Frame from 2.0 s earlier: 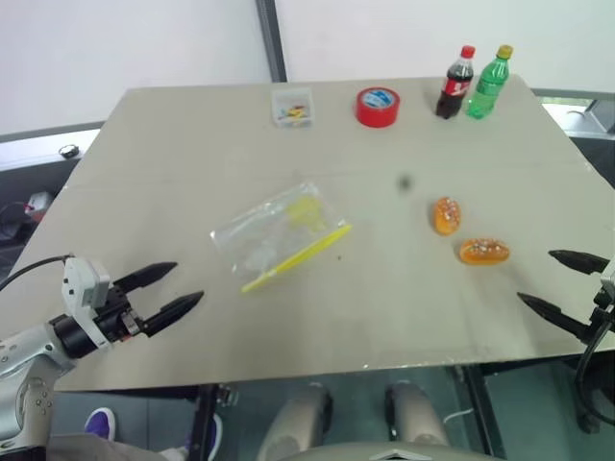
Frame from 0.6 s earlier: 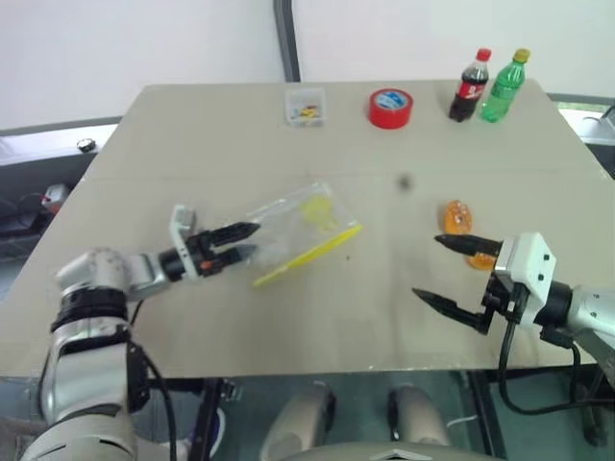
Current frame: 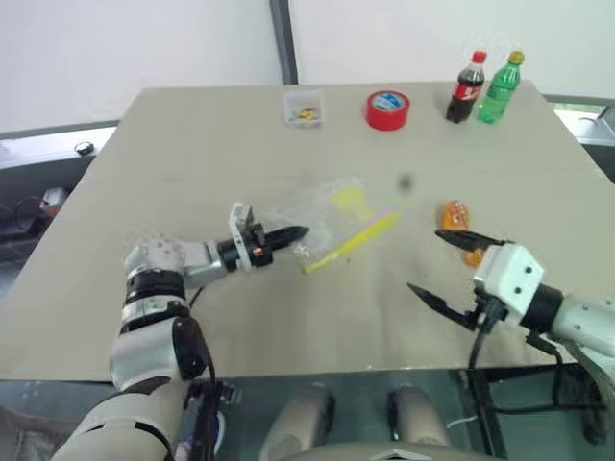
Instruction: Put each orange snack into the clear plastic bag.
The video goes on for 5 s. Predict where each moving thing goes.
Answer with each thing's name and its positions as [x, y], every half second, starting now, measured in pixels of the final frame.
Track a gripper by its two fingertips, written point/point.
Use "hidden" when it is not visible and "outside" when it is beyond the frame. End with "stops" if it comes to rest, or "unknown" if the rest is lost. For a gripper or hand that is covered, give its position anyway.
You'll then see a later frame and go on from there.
clear plastic bag with yellow zipper: [334, 223] [322, 213] [317, 205] [321, 197] [329, 187] [336, 183] [337, 191] [338, 191] [338, 185] [338, 181] [338, 176]
orange bread snack: [455, 218] [446, 216] [442, 215] [441, 215] [437, 213] stops
orange bread snack: [489, 256] [483, 252] [479, 251] [478, 250] [475, 249] stops
left gripper: [309, 229]/[307, 231] [301, 205]/[299, 207] [299, 190]/[297, 193] [301, 187]/[303, 193] [305, 188]/[314, 202] [315, 189]/[328, 211] [318, 200]/[329, 222] [324, 209]/[334, 230] [328, 205]/[338, 226] [328, 201]/[339, 221] [328, 197]/[339, 217]
right gripper: [435, 231]/[406, 283] [400, 216]/[381, 259] [377, 199]/[364, 234] [374, 182]/[367, 205] [382, 168]/[378, 180] [381, 158]/[379, 162] [374, 156]/[372, 161] [371, 151]/[369, 155] [370, 144]/[368, 149] [369, 139]/[367, 144] [368, 134]/[366, 138]

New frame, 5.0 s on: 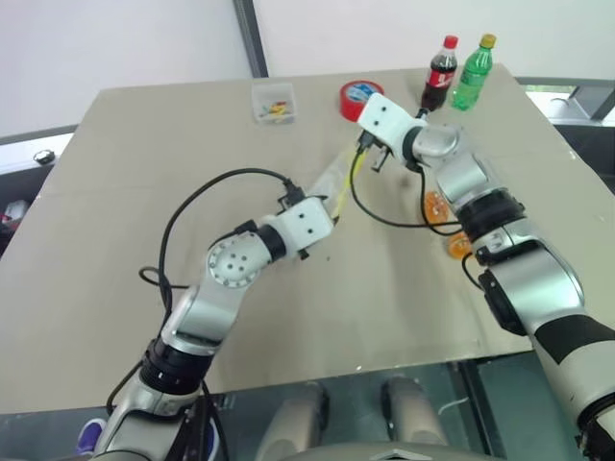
clear plastic bag with yellow zipper: [338, 176] [333, 161] [333, 157] [334, 153] [340, 170] [341, 179] [342, 183] [340, 191] [331, 199] [325, 199] [322, 186]
left gripper: [328, 197]/[339, 217] [325, 189]/[337, 209] [328, 183]/[339, 203] [323, 179]/[329, 188] [297, 169]/[300, 174] [290, 183]/[292, 188] [293, 193]/[295, 198] [297, 202]/[299, 206] [298, 213]/[300, 219] [299, 215]/[301, 220] [290, 203]/[292, 207]
right gripper: [368, 134]/[366, 138] [362, 115]/[361, 120] [362, 111]/[360, 116] [364, 114]/[362, 119] [379, 165]/[377, 169] [386, 194]/[384, 197] [348, 170]/[347, 173] [342, 176]/[339, 185] [348, 184]/[342, 205] [350, 177]/[339, 215] [408, 186]/[386, 201]

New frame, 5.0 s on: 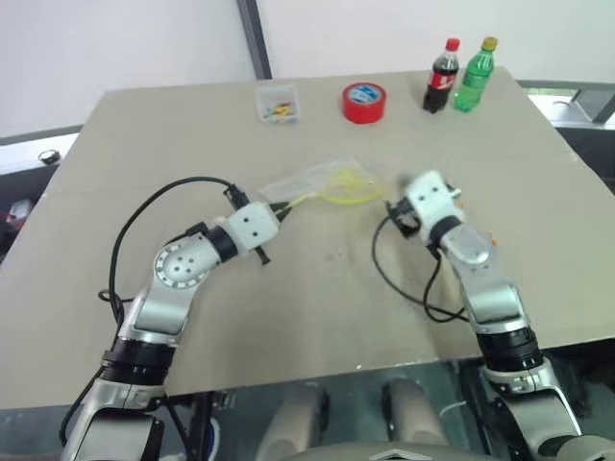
clear plastic bag with yellow zipper: [322, 186] [321, 185] [320, 198] [320, 211] [328, 205] [335, 204] [337, 205] [338, 206] [335, 207] [331, 206] [320, 210]
orange bread snack: hidden [434, 210] [387, 206] [339, 202] [339, 207] [343, 208] [344, 209] [344, 209] [343, 211] [343, 211] [334, 206]
orange bread snack: [474, 245] hidden hidden [472, 244] [474, 245] [475, 245] [475, 246] [475, 246] [472, 239] [382, 220] [356, 218]
left gripper: [290, 203]/[292, 207] [289, 204]/[291, 208] [298, 223]/[300, 228] [307, 242]/[308, 248] [296, 226]/[298, 231] [299, 222]/[301, 227] [302, 223]/[304, 227] [303, 225]/[305, 230] [300, 227]/[302, 232] [299, 225]/[301, 230] [300, 239]/[302, 244]
right gripper: [408, 186]/[386, 201] [440, 200]/[424, 207] [393, 196]/[379, 204] [346, 193]/[334, 201] [370, 192]/[344, 205] [452, 211]/[417, 218] [486, 225]/[452, 239] [498, 227]/[468, 255] [484, 234]/[467, 248] [392, 217]/[379, 229] [363, 212]/[353, 226]

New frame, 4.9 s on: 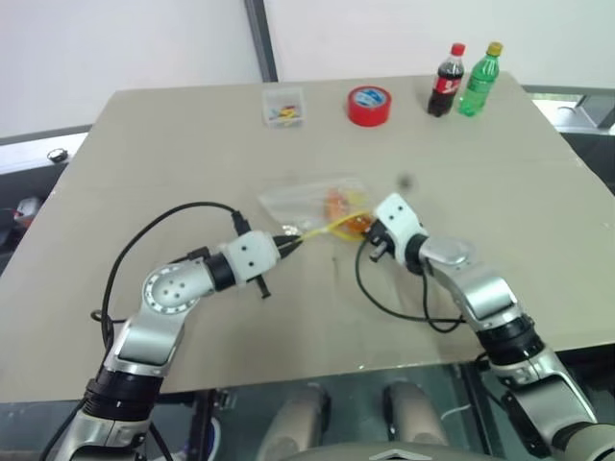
clear plastic bag with yellow zipper: [322, 209] [312, 213] [312, 211] [315, 202] [318, 196] [334, 165] [356, 165] [346, 200] [347, 206] stops
orange bread snack: [337, 207] [322, 203] [316, 204] [319, 201] [323, 197] [342, 173] [357, 163] [351, 195] [355, 201] stops
orange bread snack: [358, 221] [344, 205] [337, 201] [342, 204] [346, 198] [363, 162] [375, 160] [373, 197] [377, 204] stops
left gripper: [301, 235]/[303, 241] [298, 252]/[299, 257] [299, 248]/[300, 254] [285, 221]/[288, 225] [284, 212]/[287, 216] [279, 155]/[282, 160] [297, 172]/[299, 177] [307, 210]/[308, 216] [312, 215]/[313, 221] stops
right gripper: [366, 215]/[357, 230] [353, 199]/[340, 214] [349, 194]/[333, 217] [383, 195]/[364, 222] [377, 176]/[371, 206] [390, 125]/[388, 140] [414, 143]/[414, 152] [386, 186]/[377, 218] [341, 200]/[337, 231] [330, 204]/[329, 223] [330, 208]/[330, 217]

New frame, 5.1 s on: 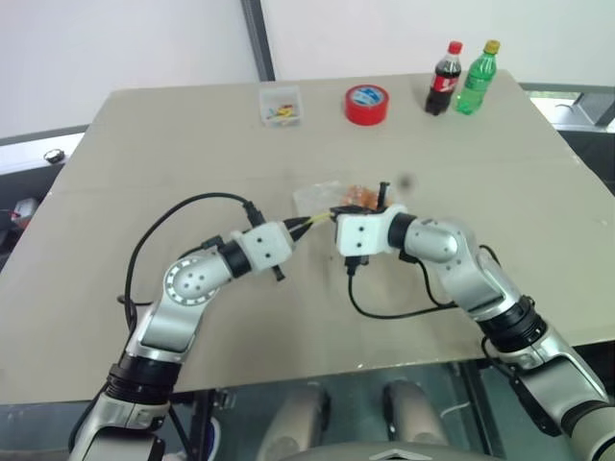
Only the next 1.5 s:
clear plastic bag with yellow zipper: [348, 206] [351, 204] [354, 199] [354, 156]
orange bread snack: [356, 201] [356, 201] [358, 200] [363, 170]
orange bread snack: [379, 204] [381, 205] [381, 198] [388, 163]
left gripper: [311, 217]/[313, 223] [308, 214]/[310, 220] [305, 204]/[307, 209] [295, 126]/[298, 132]
right gripper: [330, 209]/[331, 216] [375, 206]/[375, 213] [415, 187]/[415, 194] [427, 105]/[425, 113]

